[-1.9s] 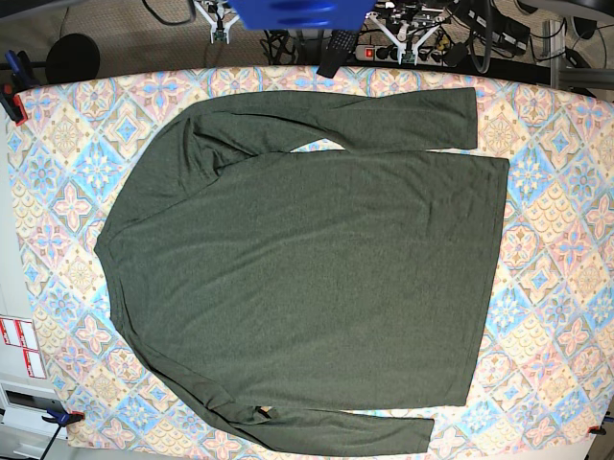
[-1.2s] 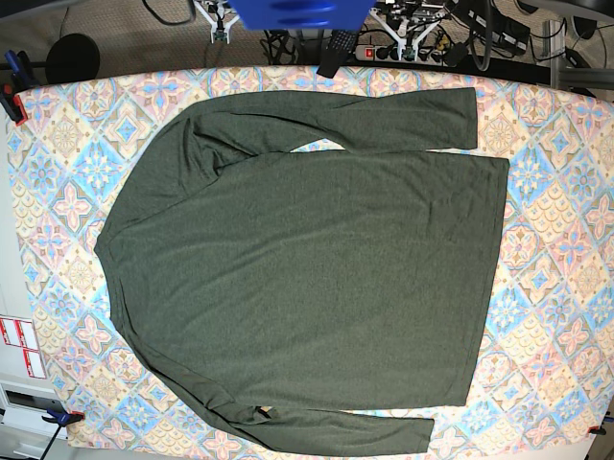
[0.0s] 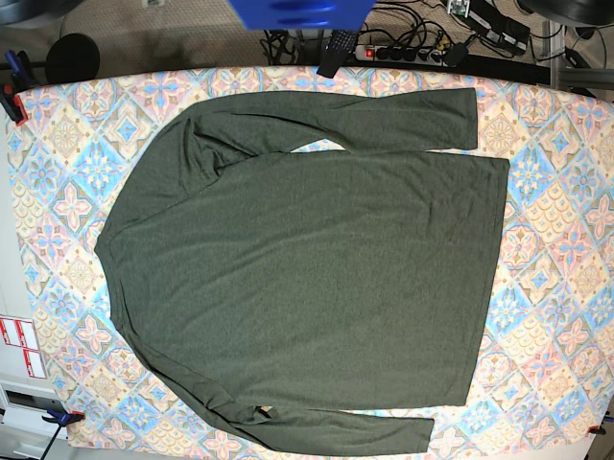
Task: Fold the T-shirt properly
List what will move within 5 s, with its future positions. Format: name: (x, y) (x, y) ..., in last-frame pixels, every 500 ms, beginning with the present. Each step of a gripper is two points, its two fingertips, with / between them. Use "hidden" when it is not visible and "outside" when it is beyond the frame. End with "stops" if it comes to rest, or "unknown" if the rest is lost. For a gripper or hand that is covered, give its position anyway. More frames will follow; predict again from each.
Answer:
robot's left gripper: outside (462, 31)/(461, 31) (486, 84)/(465, 83) (466, 102)/(445, 104) (474, 91)/(454, 94) (459, 94)/(439, 97) (434, 92)/(432, 92) (452, 87)/(450, 87) stops
robot's right gripper: outside (102, 9)/(101, 9) (91, 42)/(90, 42) (95, 59)/(88, 58) (96, 60)/(89, 59) (96, 62)/(89, 62) (95, 66)/(88, 66) (144, 107)/(125, 107) (149, 140)/(129, 138) (151, 151)/(133, 149) (165, 181)/(150, 172)

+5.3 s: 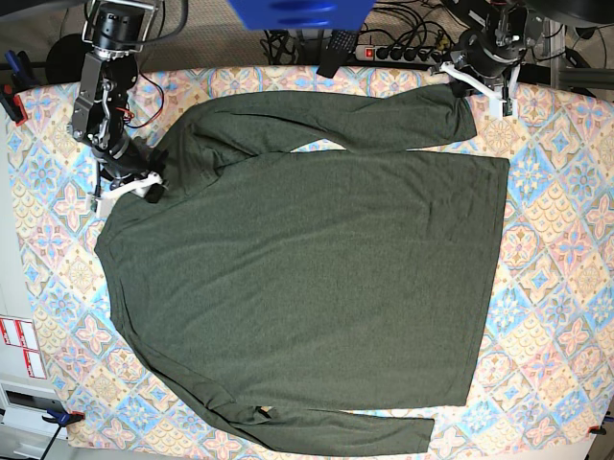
dark green long-sleeved T-shirt: (306, 265) (306, 265) (306, 265) (306, 265) (306, 265) (306, 265) (307, 267) (305, 276) (304, 284) stops
robot's left gripper: (452, 86)/(450, 86) (452, 86)/(450, 87) (452, 85)/(450, 86) (452, 85)/(450, 86) (452, 83)/(450, 83) (452, 83)/(450, 83) (479, 89)/(477, 89) (510, 148)/(508, 148) (510, 208)/(508, 208) (490, 177)/(480, 179) (498, 155)/(467, 162)
robot's right gripper: (170, 182)/(156, 174) (154, 167)/(140, 158) (153, 164)/(139, 155) (161, 165)/(146, 158) (165, 168)/(151, 160) (175, 169)/(166, 164) (163, 155)/(163, 155) (160, 160)/(159, 160) (165, 185)/(164, 185) (171, 188)/(170, 187) (171, 187)/(170, 186)

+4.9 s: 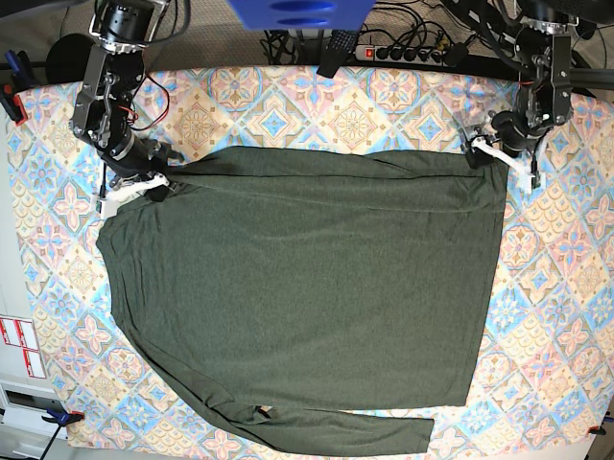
dark green long-sleeved T-shirt: (303, 287) (303, 287) (303, 286) (303, 289) (303, 299) (303, 315) (302, 320) stops
robot's left gripper: (497, 151)/(466, 158) (502, 159)/(473, 168) (469, 170)/(467, 171) (500, 163)/(497, 164) (512, 218)/(510, 219) (500, 244)/(498, 246) (487, 265)/(485, 267) (498, 254)/(496, 255) (484, 235)/(471, 243) (498, 214)/(467, 226) (493, 215)/(465, 230)
robot's right gripper: (171, 187)/(170, 187) (170, 186)/(169, 186) (170, 186)/(170, 186) (170, 173)/(169, 172) (162, 211)/(161, 211) (164, 254)/(163, 253) (164, 261)/(163, 261) (159, 269)/(158, 268) (170, 248)/(159, 239) (143, 229)/(133, 218) (143, 229)/(133, 218)

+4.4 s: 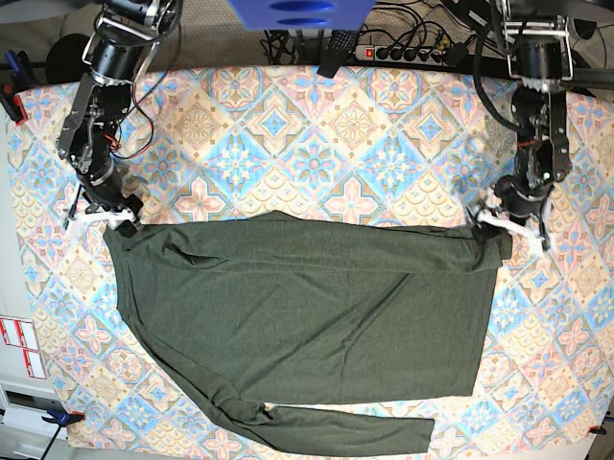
dark green long-sleeved T-shirt: (302, 321) (302, 321) (302, 321) (302, 321) (302, 321) (302, 315) (298, 286) (291, 253) (287, 238) (283, 223) (280, 214)
robot's left gripper: (503, 223)/(473, 236) (493, 211)/(464, 225) (476, 233)/(449, 251) (456, 238)/(454, 240) (456, 237)/(454, 239) (460, 232)/(458, 234) (471, 210)/(469, 211) (488, 159)/(486, 159) (488, 131)/(486, 132) (498, 123)/(476, 129) (527, 139)/(497, 149)
robot's right gripper: (145, 227)/(135, 216) (143, 230)/(133, 218) (143, 229)/(133, 218) (150, 222)/(141, 210) (144, 240)/(136, 225) (149, 232)/(148, 230) (126, 200)/(125, 198) (108, 135)/(107, 133) (99, 114)/(99, 113) (98, 114)/(93, 105) (76, 110)/(72, 100)

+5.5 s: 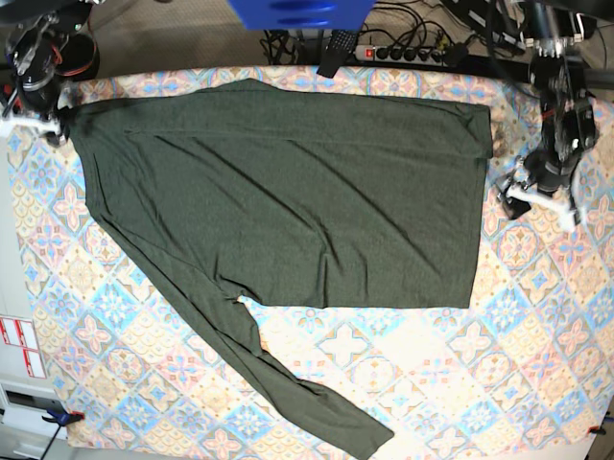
dark green long-sleeved T-shirt: (280, 214) (280, 214) (280, 214) (280, 214) (280, 212) (278, 206) (278, 204) (278, 204) (277, 202) (276, 198) (271, 184)
robot's left gripper: (529, 195)/(500, 209) (498, 260)/(469, 273) (483, 265)/(453, 276) (445, 266)/(433, 269) (450, 257)/(449, 258) (471, 239)/(470, 239) (467, 239)/(466, 239) (465, 237)/(464, 237) (465, 236)/(463, 236) (466, 232)/(464, 232) (496, 212)/(495, 212)
robot's right gripper: (73, 139)/(69, 128) (97, 186)/(90, 177) (104, 186)/(96, 177) (113, 209)/(105, 201) (128, 240)/(116, 234) (143, 252)/(121, 250) (155, 241)/(133, 245) (156, 249)/(135, 252) (156, 246)/(155, 246) (136, 244)/(135, 244) (129, 202)/(128, 202)

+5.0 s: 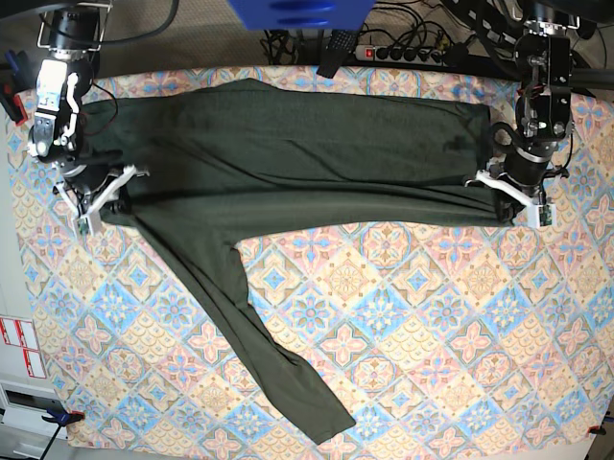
robot's left gripper: (496, 212)/(495, 212) (499, 187)/(497, 187) (486, 176)/(484, 176) (484, 153)/(479, 153) (502, 183)/(460, 182) (500, 187)/(459, 190) (489, 193)/(449, 198) (488, 192)/(448, 197) (481, 188)/(440, 192) stops
robot's right gripper: (129, 202)/(128, 202) (111, 175)/(110, 175) (103, 161)/(101, 161) (106, 154)/(103, 154) (115, 159)/(94, 162) (162, 245)/(142, 250) (173, 252)/(154, 259) (181, 244)/(162, 249) (181, 244)/(163, 249) (185, 240)/(169, 246) (202, 240)/(201, 240)

